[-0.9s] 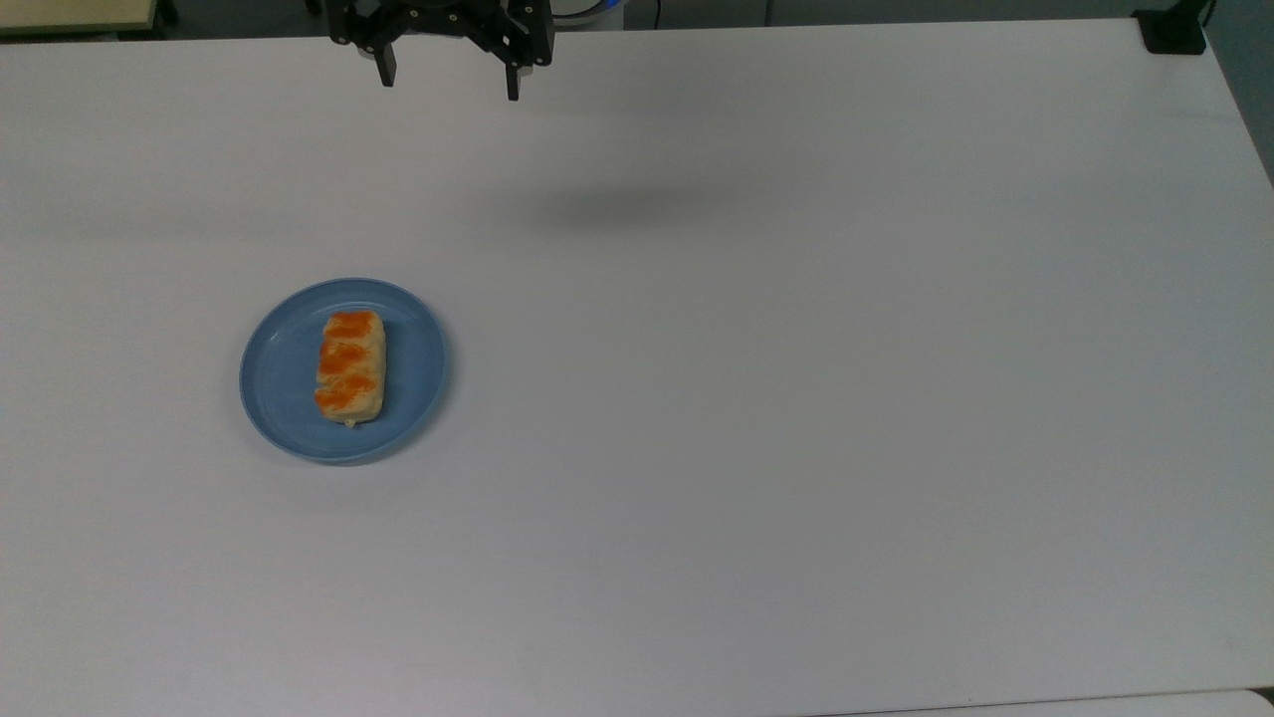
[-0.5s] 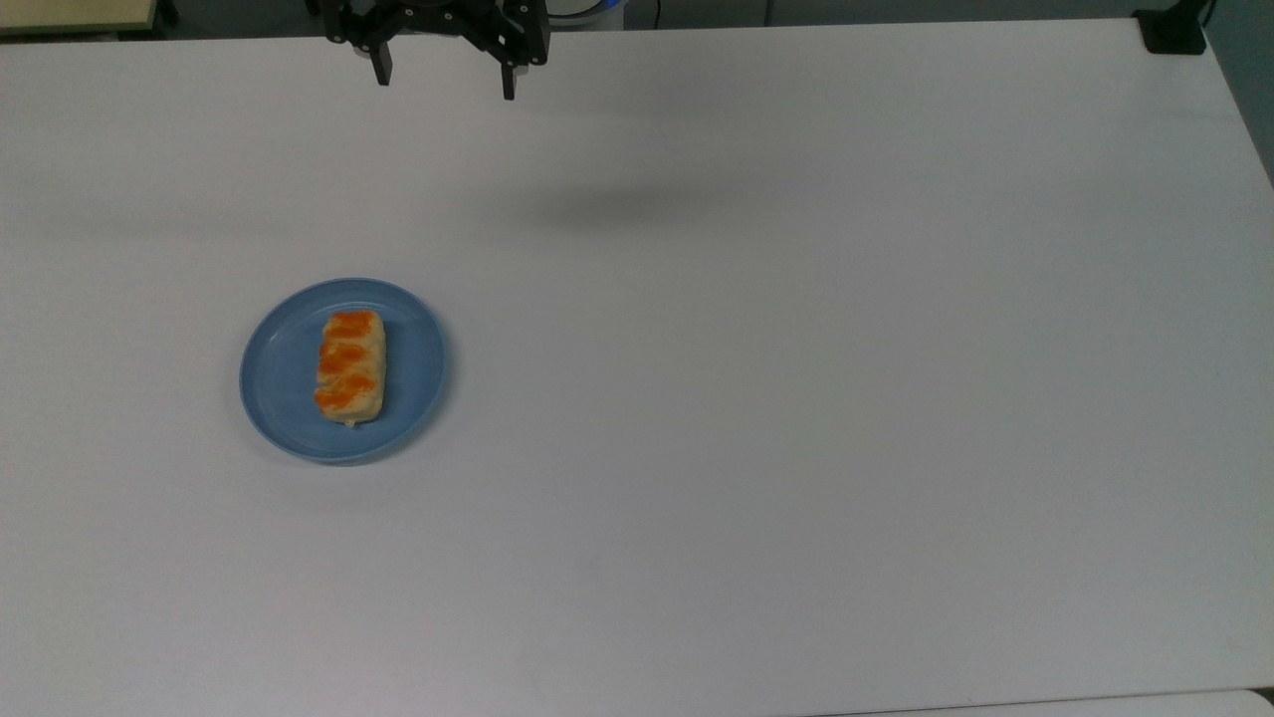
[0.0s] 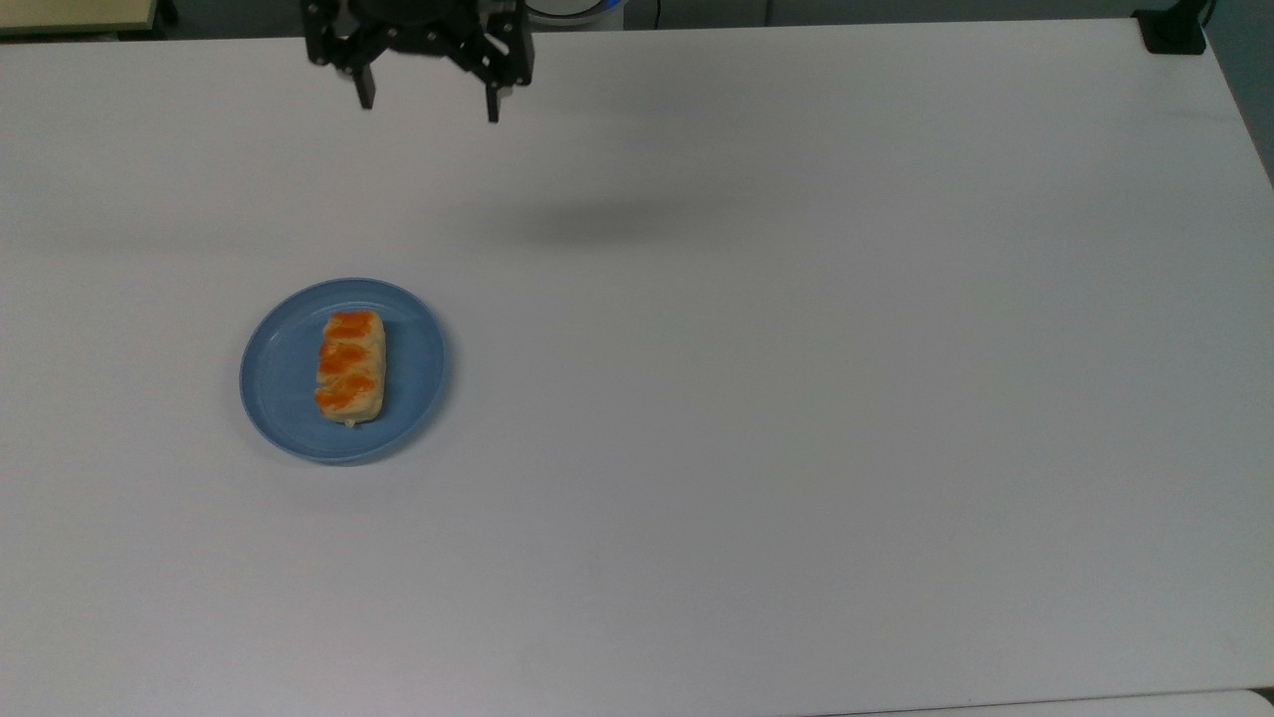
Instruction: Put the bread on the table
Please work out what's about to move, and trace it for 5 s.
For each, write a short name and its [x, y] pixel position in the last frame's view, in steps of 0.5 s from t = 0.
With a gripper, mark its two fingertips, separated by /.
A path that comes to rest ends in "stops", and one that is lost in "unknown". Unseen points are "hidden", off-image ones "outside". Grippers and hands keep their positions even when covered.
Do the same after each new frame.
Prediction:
golden bread roll: [350, 366] [350, 366] [350, 366] [356, 370] [343, 333] [334, 263] [320, 235] [297, 224] [310, 188] [316, 197] [316, 197]
blue plate: [342, 370] [342, 370] [342, 370] [342, 370] [342, 370] [326, 312] [308, 294] [318, 331] stops
gripper: [371, 102]/[483, 113] [314, 260]/[415, 270] [307, 350]/[398, 359] [324, 378]/[396, 382] [320, 367]/[352, 368] [328, 282]/[357, 280] [313, 254]/[343, 254] [289, 238]/[322, 238] [298, 201]/[335, 200] [264, 192]/[348, 192] [321, 175]/[421, 182]

